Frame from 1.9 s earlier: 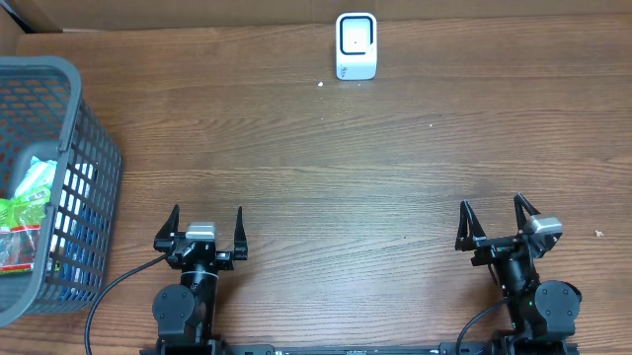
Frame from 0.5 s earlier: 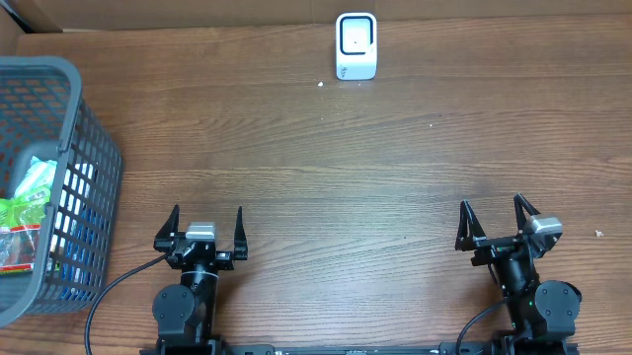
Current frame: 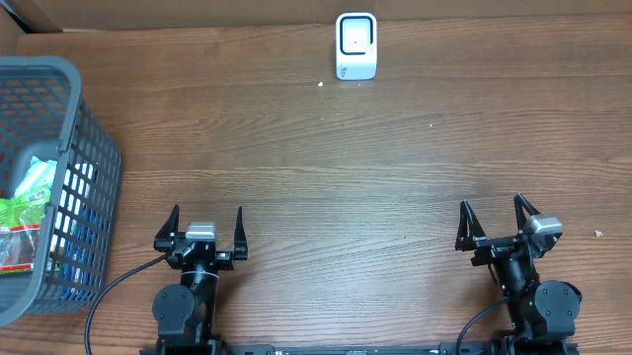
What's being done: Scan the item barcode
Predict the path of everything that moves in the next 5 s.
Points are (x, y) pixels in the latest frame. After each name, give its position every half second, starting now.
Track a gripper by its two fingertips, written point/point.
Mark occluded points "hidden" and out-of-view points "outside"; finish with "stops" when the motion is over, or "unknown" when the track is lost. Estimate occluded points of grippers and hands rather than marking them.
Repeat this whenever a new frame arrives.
robot's left gripper: (181, 207)/(235, 210) (181, 207)/(235, 210) (180, 206)/(234, 209) (190, 205)/(243, 211) (190, 199)/(246, 210) (179, 174)/(239, 188) (170, 122)/(232, 138) (180, 101)/(240, 117) (77, 137)/(138, 113) outside/(5, 164) (5, 229)/(41, 182)
robot's right gripper: (464, 202)/(514, 196) (464, 202)/(514, 196) (464, 202)/(514, 196) (465, 202)/(514, 196) (470, 198)/(521, 193) (491, 184)/(550, 177) (491, 128)/(551, 128) (480, 132)/(536, 134) (477, 135)/(532, 137) (467, 142)/(520, 145) (460, 143)/(510, 146)

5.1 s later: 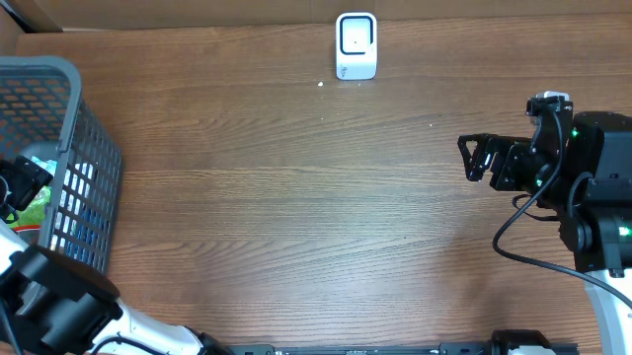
white tube with gold cap: (71, 205) (71, 205) (71, 205) hidden hidden (39, 177) (22, 163) (23, 135) (196, 84) (306, 146) (349, 165)
robot's left gripper: (16, 229)/(49, 187) (38, 234)/(69, 200) (48, 242)/(76, 214) (53, 236)/(84, 207) (70, 226)/(81, 216) (58, 211)/(68, 202) (31, 175)/(40, 167) outside/(1, 122) (199, 101)/(205, 100) (308, 152)/(309, 152) (336, 170)/(355, 166)

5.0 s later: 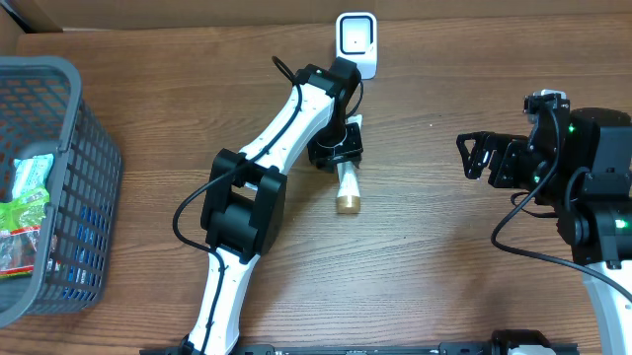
blue snack wrapper: (78, 248) (78, 248) (78, 248) (78, 248) (78, 248) (78, 248) (85, 249) (92, 250) (98, 251) (103, 251) (107, 252)
green and red snack bag: (21, 233) (21, 233) (21, 233) hidden (21, 233) (21, 233) (25, 234) (29, 235) (33, 236) (38, 237) (43, 237)
pale teal packet: (32, 181) (32, 181) (32, 181) (32, 181) (32, 181) (32, 181) (34, 183) (37, 184) (40, 185) (43, 185) (47, 186)
grey plastic basket: (41, 187) (41, 187) (41, 187) (41, 187) (41, 187) (41, 187) (44, 188) (48, 188) (51, 189) (55, 189) (59, 189)
robot's left gripper: (336, 170)/(355, 166) (317, 136)/(348, 131) (195, 74)/(237, 61) (59, 143)/(99, 113) (26, 191)/(58, 156) outside/(15, 180) (43, 256)/(65, 209) (73, 270)/(96, 228) (93, 251)/(94, 250) (65, 217)/(65, 217) (84, 248)/(108, 219)

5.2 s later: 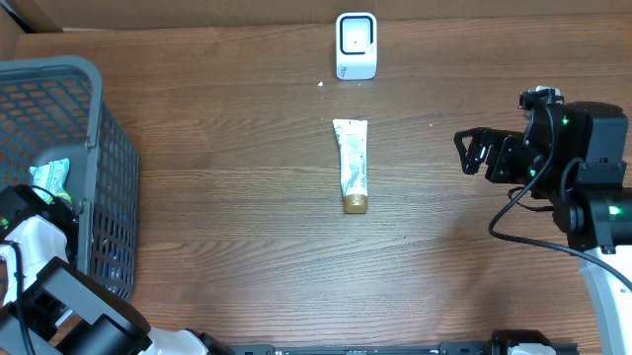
blue snack wrapper: (109, 252) (83, 240) (51, 196) (105, 132) (250, 143) (308, 185) (311, 171) stops
robot's left gripper: (99, 255)/(121, 226) (115, 237)/(115, 236) (33, 168)/(34, 168) (146, 90)/(146, 90) (292, 124)/(292, 124) (308, 152)/(309, 151) (293, 138)/(333, 118) (214, 101)/(276, 96) (40, 160)/(101, 119) outside/(37, 173) (34, 242)/(61, 210)

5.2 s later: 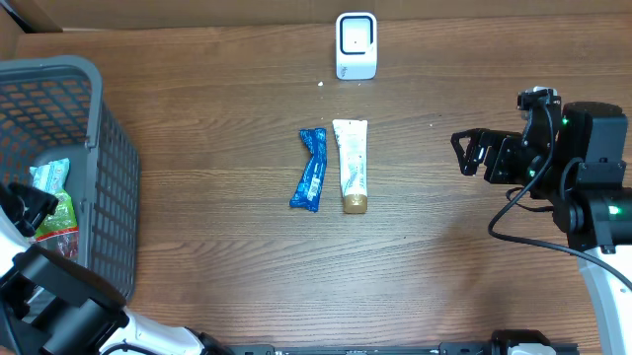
green and red snack bag: (44, 238) (48, 236) (51, 234) (51, 236) (70, 229) (75, 227) (74, 229) (52, 206) (17, 164) (83, 94) (199, 106)
robot's left gripper: (23, 253)/(48, 218) (50, 270)/(71, 236) (42, 267)/(69, 224) (60, 248)/(65, 240) (80, 233)/(80, 233) (63, 223)/(81, 200) (62, 252)/(95, 214) (82, 235)/(82, 235) (17, 169)/(17, 168) (72, 83)/(72, 83) (210, 104)/(211, 104)

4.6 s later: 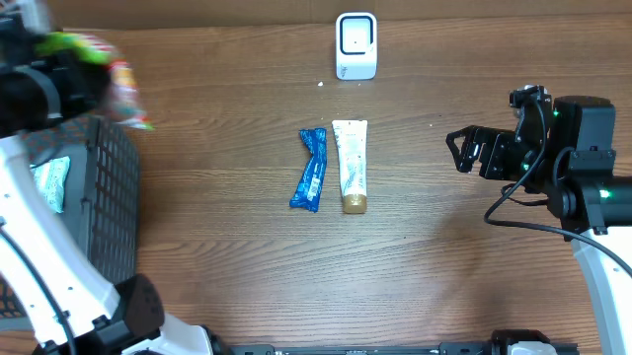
green and red snack bag: (102, 79) (223, 113) (274, 167) stops
robot's left gripper: (111, 79)/(111, 79) (230, 110)/(230, 110) (280, 160)/(281, 160) (260, 161)/(291, 153) (197, 79)/(237, 68) (27, 109)/(69, 80) outside/(32, 145) outside/(26, 153) (7, 192)/(53, 167) (30, 198)/(75, 178) (64, 193)/(68, 191)

